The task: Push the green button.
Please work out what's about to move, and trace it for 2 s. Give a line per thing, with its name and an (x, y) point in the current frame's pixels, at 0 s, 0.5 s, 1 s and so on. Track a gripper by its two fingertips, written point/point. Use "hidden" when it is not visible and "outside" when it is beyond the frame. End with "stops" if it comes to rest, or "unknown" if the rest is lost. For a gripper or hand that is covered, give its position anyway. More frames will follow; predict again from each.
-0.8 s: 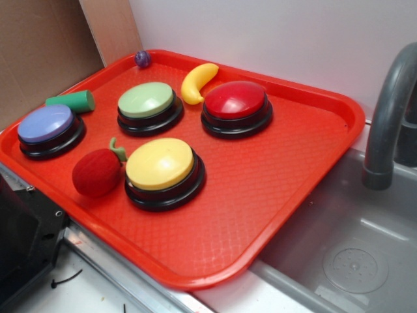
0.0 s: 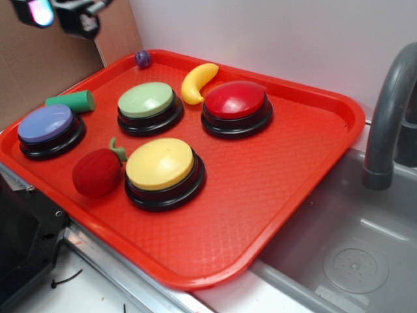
robot's right gripper: (56, 28)/(94, 36) (138, 73)/(161, 89) (142, 87)/(165, 104) (127, 66)/(153, 84) (120, 52)/(147, 69)

